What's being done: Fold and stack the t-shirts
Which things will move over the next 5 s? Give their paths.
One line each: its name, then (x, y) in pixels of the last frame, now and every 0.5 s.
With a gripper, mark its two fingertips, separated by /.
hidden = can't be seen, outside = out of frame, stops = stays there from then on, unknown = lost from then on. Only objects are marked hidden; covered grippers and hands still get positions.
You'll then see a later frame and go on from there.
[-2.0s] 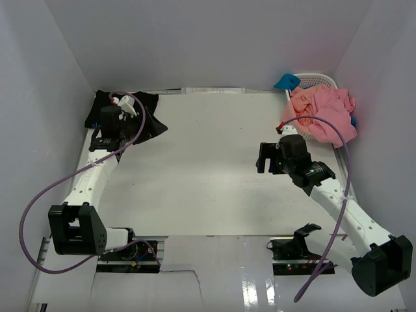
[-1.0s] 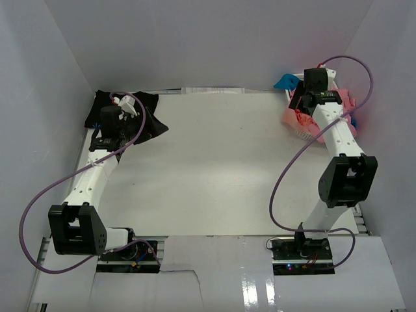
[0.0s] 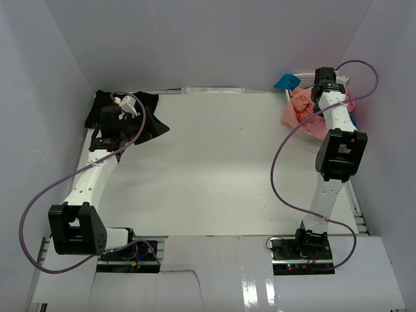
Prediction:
pink t-shirt: (332, 115) (330, 115) (330, 116) (330, 116) (329, 117) (314, 106) (232, 146) (231, 193) stops
robot's left gripper: (154, 134)/(169, 128) (154, 134)/(169, 128) (154, 134)/(168, 128) (155, 134)/(169, 129) (155, 134)/(169, 129) (155, 135)/(168, 129) (154, 135)/(168, 129) (153, 135)/(168, 128) (154, 143)/(168, 135) (154, 148)/(168, 139) (153, 149)/(167, 141)
robot's right gripper: (325, 116)/(330, 118) (322, 88)/(335, 92) (307, 109)/(328, 116) (309, 117)/(330, 123) (322, 123)/(322, 123) (308, 94)/(308, 94) (262, 120)/(263, 120) (248, 163)/(266, 164) (240, 199)/(257, 194) (238, 215)/(252, 217) (237, 210)/(245, 213)

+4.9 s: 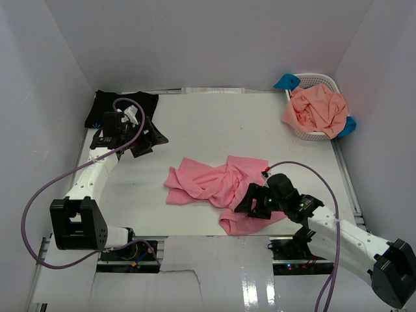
pink t-shirt: (231, 193) (231, 193) (230, 192) (233, 195) (233, 195) (233, 195) (233, 195) (233, 195) (234, 188) (235, 156) (235, 161)
robot's left gripper: (153, 149)/(168, 140) (152, 149)/(167, 141) (152, 150)/(167, 141) (152, 151)/(167, 142) (152, 149)/(167, 141) (152, 149)/(167, 141) (152, 149)/(167, 141) (152, 149)/(167, 141) (152, 151)/(167, 143) (170, 157)/(186, 151) (173, 164)/(188, 159)
robot's right gripper: (235, 210)/(247, 214) (241, 209)/(241, 209) (222, 193)/(222, 193) (250, 221)/(264, 218) (257, 187)/(269, 188) (258, 179)/(264, 183) (260, 174)/(266, 179) (262, 175)/(265, 178) (260, 149)/(260, 149) (262, 95)/(262, 95) (266, 112)/(266, 112)

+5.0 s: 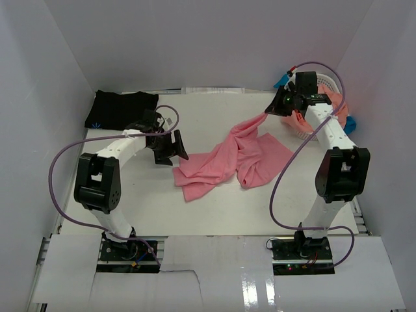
robot's left gripper: (173, 164)/(188, 158) (171, 171)/(185, 167) (180, 169)/(181, 169) (179, 150)/(179, 150) (164, 151)/(164, 151) (160, 176)/(177, 168) (165, 187)/(182, 180) (167, 200)/(180, 187) (163, 195)/(168, 184) (159, 198)/(164, 185) (162, 200)/(166, 188)
robot's right gripper: (266, 111)/(266, 111) (265, 117)/(265, 117) (264, 117)/(264, 117) (266, 117)/(266, 117) (279, 127)/(279, 127) (281, 137)/(281, 137) (281, 137)/(281, 137) (281, 138)/(281, 138) (281, 138)/(281, 138) stops

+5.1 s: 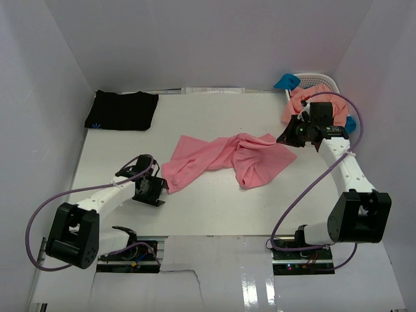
pink t-shirt: (231, 158) (231, 158) (232, 158) (233, 156) (224, 127) (235, 126) (220, 154) (225, 199) (210, 197) (215, 140) (225, 108)
robot's left gripper: (163, 201)/(167, 189) (168, 195)/(170, 188) (174, 188)/(174, 188) (168, 166)/(168, 166) (145, 103)/(145, 103) (154, 103)/(154, 103) (117, 108)/(117, 108) (94, 112)/(94, 112) (143, 125)/(143, 125) (162, 93)/(162, 93) (155, 66)/(155, 66)
robot's right gripper: (278, 140)/(278, 140) (278, 140)/(278, 140) (278, 141)/(278, 141) (278, 137)/(278, 137) (279, 74)/(279, 74) (283, 89)/(283, 89) (314, 134)/(314, 134) (369, 147)/(369, 147) (277, 106)/(277, 106) (256, 52)/(256, 52) (300, 47)/(300, 47)

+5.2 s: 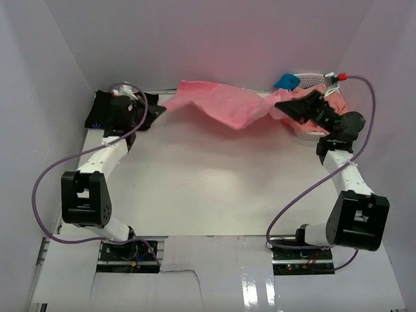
pink t-shirt: (228, 103) (222, 143) (225, 155) (225, 155) (225, 155) (225, 154) (225, 152) (225, 148) (225, 144) (225, 142) (225, 140)
robot's left gripper: (165, 108)/(165, 108) (171, 162)/(171, 162) (159, 182)/(159, 182) (150, 178)/(150, 178) (150, 179)/(150, 179) (149, 172)/(149, 172) (149, 167)/(149, 167) (150, 162)/(150, 162) (151, 156)/(151, 156) (157, 146)/(157, 146) (158, 142)/(158, 142)
robot's right gripper: (276, 102)/(276, 102) (263, 173)/(263, 173) (268, 217)/(268, 217) (274, 208)/(274, 208) (284, 205)/(284, 205) (276, 203)/(276, 203) (274, 174)/(274, 174) (280, 153)/(280, 153) (287, 144)/(287, 144) (284, 133)/(284, 133) (285, 126)/(285, 126)

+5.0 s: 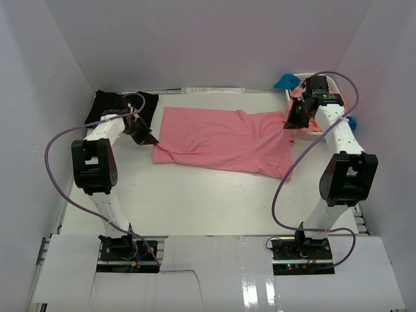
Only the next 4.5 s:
robot's left gripper: (158, 142)/(158, 142) (157, 141)/(157, 141) (157, 135)/(157, 135) (159, 138)/(160, 137) (148, 142)/(162, 130) (146, 168)/(161, 157) (150, 167)/(165, 157) stops
robot's right gripper: (285, 127)/(285, 127) (292, 124)/(292, 124) (292, 121)/(292, 121) (285, 120)/(286, 120) (275, 126)/(291, 131) (271, 165)/(286, 171) (275, 168)/(288, 173) (283, 170)/(295, 174) (290, 171)/(293, 172) (291, 170)/(291, 170)

